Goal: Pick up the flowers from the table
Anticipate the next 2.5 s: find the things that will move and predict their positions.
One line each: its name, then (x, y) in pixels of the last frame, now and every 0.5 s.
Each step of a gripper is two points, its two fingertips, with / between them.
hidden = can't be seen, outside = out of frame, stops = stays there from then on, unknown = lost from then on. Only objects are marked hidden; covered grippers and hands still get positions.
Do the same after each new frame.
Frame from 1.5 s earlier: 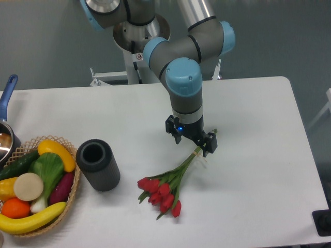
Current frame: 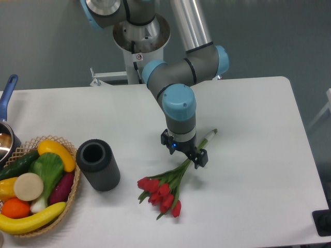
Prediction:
bouquet of red tulips: (174, 178) (174, 178) (174, 177) (179, 176) (191, 171) (192, 169)
robot gripper: (172, 153)/(197, 167) (175, 157)/(192, 166) (178, 160)/(188, 165) (185, 160)/(191, 163) (198, 154)/(204, 156) (200, 150)/(206, 153)

